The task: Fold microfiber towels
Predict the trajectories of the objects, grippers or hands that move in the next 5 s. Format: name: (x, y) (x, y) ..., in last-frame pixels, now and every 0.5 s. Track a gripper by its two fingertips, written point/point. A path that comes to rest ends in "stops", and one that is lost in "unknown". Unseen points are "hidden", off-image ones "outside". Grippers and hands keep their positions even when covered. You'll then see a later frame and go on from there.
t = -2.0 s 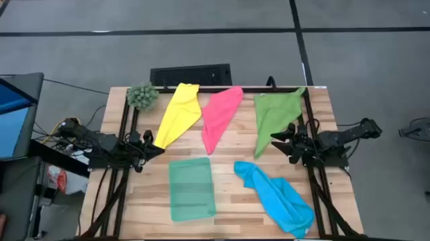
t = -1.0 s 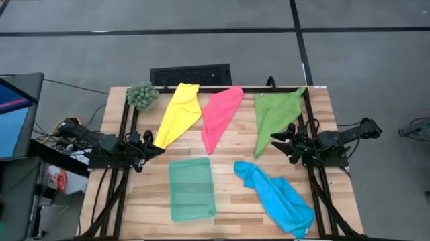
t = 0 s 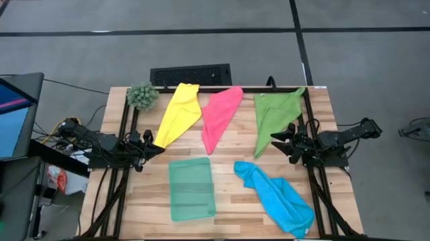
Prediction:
robot's left gripper: (165, 150)/(165, 150) (164, 137)/(164, 137) (154, 119)/(152, 120) (162, 126)/(164, 127) (155, 148)/(158, 154) (153, 151)/(157, 159) (152, 153)/(156, 160) (154, 155)/(155, 157) (157, 159)/(157, 159) (159, 156)/(159, 156) (159, 154)/(159, 154)
robot's right gripper: (271, 142)/(270, 134) (271, 142)/(270, 134) (273, 139)/(272, 133) (282, 119)/(281, 116) (283, 114)/(282, 112) (283, 113)/(282, 112) (283, 114)/(282, 112) (284, 113)/(282, 112) (271, 111)/(274, 107) (226, 103)/(229, 97) (189, 104)/(191, 98)

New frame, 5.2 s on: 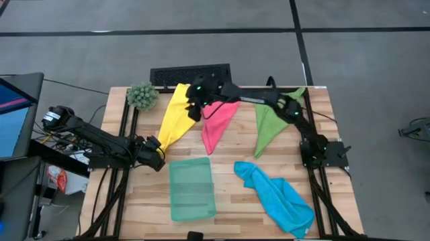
yellow microfiber towel: (179, 116) (179, 116) (180, 117) (181, 120) (182, 125) (182, 133) (182, 134) (182, 134) (182, 134) (184, 134) (192, 135)
robot's left gripper: (159, 153)/(159, 153) (159, 153)/(159, 153) (167, 155)/(167, 155) (171, 156)/(171, 156) (172, 161)/(172, 161) (174, 171)/(174, 171) (175, 171)/(175, 171) (175, 170)/(175, 170) stops
robot's right gripper: (186, 109)/(188, 103) (181, 111)/(184, 105) (180, 114)/(180, 106) (186, 124)/(182, 115) (181, 145)/(176, 138) (180, 139)/(176, 132) (182, 133)/(181, 126) (181, 132)/(181, 125) (184, 134)/(183, 130) (183, 128)/(183, 127) (198, 120)/(198, 119)

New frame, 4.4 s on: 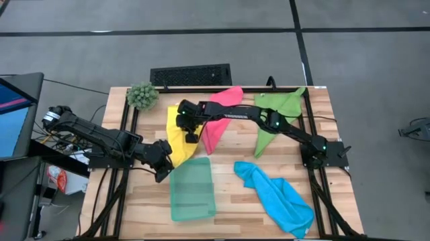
yellow microfiber towel: (182, 134) (190, 134) (199, 135) (202, 133) (201, 130) (202, 137) (199, 137) (198, 137) (197, 137) (194, 131) (190, 110)
robot's left gripper: (174, 168)/(174, 168) (175, 167)/(175, 167) (174, 164)/(174, 164) (175, 160)/(175, 160) (169, 133)/(169, 133) (166, 121)/(166, 121) (166, 122)/(166, 122) (167, 123)/(167, 123) (167, 122)/(167, 122) (167, 123)/(167, 123) (163, 100)/(163, 100)
robot's right gripper: (182, 129)/(182, 129) (193, 121)/(193, 120) (211, 124)/(211, 123) (210, 119)/(209, 117) (213, 123)/(212, 118) (215, 131)/(213, 121) (221, 150)/(222, 144) (215, 148)/(218, 142) (214, 147)/(216, 144) (203, 135)/(204, 135) (204, 91)/(204, 91)

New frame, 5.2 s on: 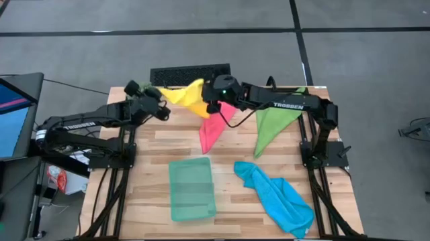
yellow microfiber towel: (189, 98) (190, 108) (192, 117) (192, 120) (192, 120) (192, 120) (192, 120) (192, 120) (192, 120) (195, 118) (199, 113)
robot's left gripper: (158, 88)/(158, 88) (160, 101)/(160, 101) (162, 108)/(162, 108) (164, 109)/(164, 109) (164, 110)/(164, 110) (164, 110)/(164, 110) (164, 110)/(164, 110) (164, 110)/(164, 110) (164, 110)/(164, 110) (167, 113)/(167, 113) (167, 100)/(167, 100)
robot's right gripper: (205, 82)/(205, 81) (203, 107)/(203, 106) (207, 146)/(205, 141) (206, 147)/(208, 139) (204, 142)/(209, 136) (203, 143)/(209, 138) (200, 145)/(206, 142) (198, 144)/(204, 141) (196, 139)/(201, 137) (197, 126)/(197, 126) (215, 100)/(215, 100)

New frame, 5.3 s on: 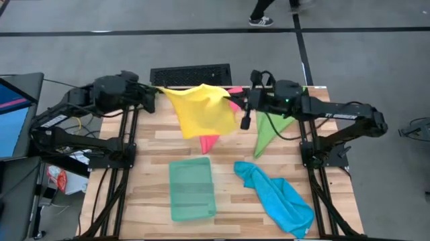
yellow microfiber towel: (202, 110) (198, 100) (189, 75) (194, 109) (193, 116) (193, 120) stops
robot's left gripper: (158, 88)/(158, 88) (161, 72)/(161, 72) (158, 76)/(158, 76) (162, 114)/(162, 114) (163, 126)/(163, 126) (167, 132)/(167, 132) stops
robot's right gripper: (224, 93)/(224, 93) (215, 65)/(215, 64) (211, 81)/(212, 80) (209, 132)/(209, 130) (213, 153)/(211, 146) (212, 151)/(211, 141) (216, 155)/(215, 147) (215, 154)/(215, 147) (215, 158)/(214, 151) (216, 161)/(216, 156) (215, 153)/(214, 147)

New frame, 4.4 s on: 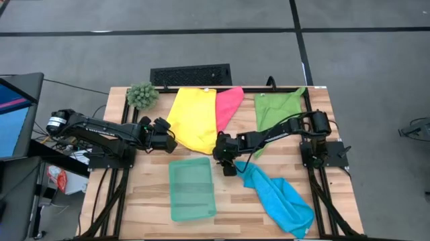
yellow microfiber towel: (193, 120) (193, 120) (193, 120) (193, 120) (193, 120) (194, 117) (204, 99) (219, 107) (235, 123) (232, 131) (232, 140)
robot's left gripper: (167, 131)/(167, 131) (167, 130)/(167, 130) (167, 130)/(167, 130) (167, 130)/(167, 130) (167, 130)/(167, 130) (170, 130)/(170, 130) (166, 95)/(166, 95) (172, 94)/(172, 94) (202, 104)/(206, 110) (211, 103)/(214, 111) (222, 117)/(223, 126)
robot's right gripper: (217, 163)/(216, 157) (213, 154)/(213, 148) (215, 155)/(214, 147) (216, 157)/(215, 152) (215, 154)/(214, 151) (216, 142)/(216, 142) (239, 81)/(240, 81) (248, 79)/(248, 79) (249, 84)/(249, 84) (248, 113)/(248, 113) (249, 124)/(249, 124)

